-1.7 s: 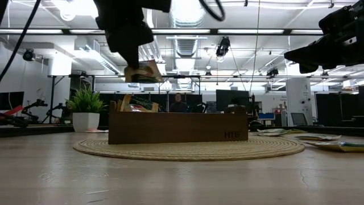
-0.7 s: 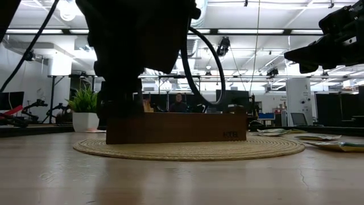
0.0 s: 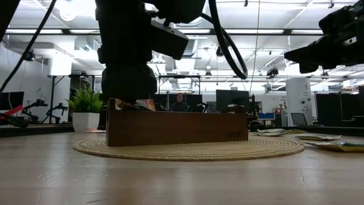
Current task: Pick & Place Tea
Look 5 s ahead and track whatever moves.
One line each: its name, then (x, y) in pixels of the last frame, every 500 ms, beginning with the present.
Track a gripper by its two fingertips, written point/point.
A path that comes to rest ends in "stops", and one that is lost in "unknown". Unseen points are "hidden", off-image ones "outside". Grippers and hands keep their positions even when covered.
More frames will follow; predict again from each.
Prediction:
yellow black-tea packet: (140, 107) (141, 106) (150, 105) (158, 105) (159, 105) (159, 105) (158, 106) (159, 104) (160, 89) (158, 74) (155, 70)
robot's left gripper: (131, 106)/(132, 109) (129, 103)/(129, 109) (135, 95)/(136, 106) (144, 85)/(147, 96) (149, 72)/(153, 77) (165, 83)/(166, 90) (155, 96)/(155, 106) (152, 102)/(152, 105) (149, 83)/(149, 83) (151, 48)/(151, 48) (138, 64)/(138, 64)

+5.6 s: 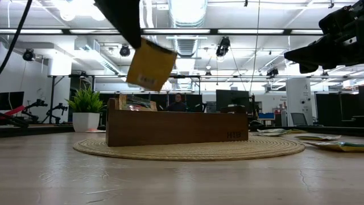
yellow black-tea packet: (151, 65) (141, 78) (136, 89) (139, 98) (141, 106) (138, 108) (129, 108) (117, 106) stops
wooden tea box: (177, 126) (177, 126) (177, 126) (177, 126) (177, 126) (174, 126) (166, 127) (156, 127) stops
round woven placemat: (189, 147) (189, 147) (189, 147) (189, 147) (189, 147) (188, 147) (180, 149) (170, 150) stops
robot's left gripper: (139, 45)/(139, 45) (136, 43)/(136, 43) (122, 64)/(122, 64) (128, 77)/(128, 77) (124, 94)/(124, 94) (120, 96)/(120, 95) (105, 91)/(109, 81) (121, 59)/(125, 48) (117, 54)/(121, 44) (124, 47)/(131, 44) (118, 34)/(126, 36)

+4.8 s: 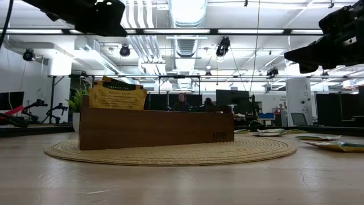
robot's left gripper: (117, 28)/(125, 30) (117, 44)/(125, 49) (110, 55)/(117, 61) (112, 96)/(118, 99) (111, 102)/(118, 104) (107, 118)/(114, 121) (106, 120)/(112, 123) (105, 127)/(112, 130) (109, 131)/(110, 131) (113, 127)/(113, 127) (119, 106)/(119, 106)

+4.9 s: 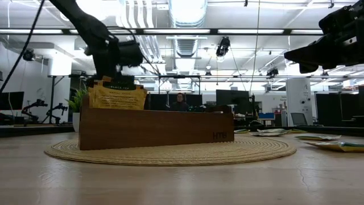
orange tea packet with white edges: hidden hidden (144, 91) (156, 77) (163, 70) (168, 76) (166, 84) (161, 91) (156, 98) (154, 103) (153, 111)
robot's left gripper: (119, 111)/(119, 111) (130, 88)/(130, 88) (143, 78)/(143, 78) (153, 61)/(153, 61) (150, 48)/(150, 48) (159, 59)/(159, 59) (151, 49)/(151, 49) (147, 58)/(147, 58) (146, 78)/(146, 78) (146, 81)/(146, 81) (147, 89)/(147, 89)

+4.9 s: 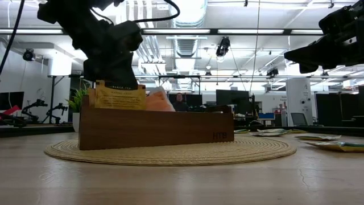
orange tea packet with white edges: (152, 111) (153, 111) (153, 111) (154, 110) (159, 111) (170, 117) stops
robot's left gripper: (144, 92)/(144, 92) (148, 88)/(148, 88) (146, 90)/(146, 90) (147, 89)/(147, 89) (146, 90)/(148, 88) (145, 90)/(149, 87) (148, 87)/(153, 85) (152, 84)/(157, 83) (150, 89)/(155, 89) (149, 92)/(154, 92) (143, 97)/(148, 96)

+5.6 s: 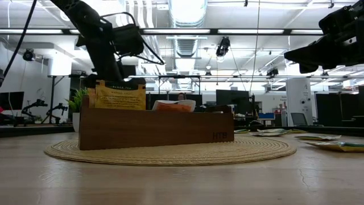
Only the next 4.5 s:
orange tea packet with white edges: hidden hidden hidden hidden hidden hidden hidden (152, 105) (164, 80) (161, 92)
robot's left gripper: (125, 109)/(130, 109) (134, 117)/(139, 118) (131, 123)/(136, 125) (129, 125)/(134, 128) (128, 128)/(128, 128) (126, 116)/(126, 116) (136, 100)/(136, 100) (153, 93)/(153, 93) (162, 65)/(162, 65) (160, 76)/(160, 76)

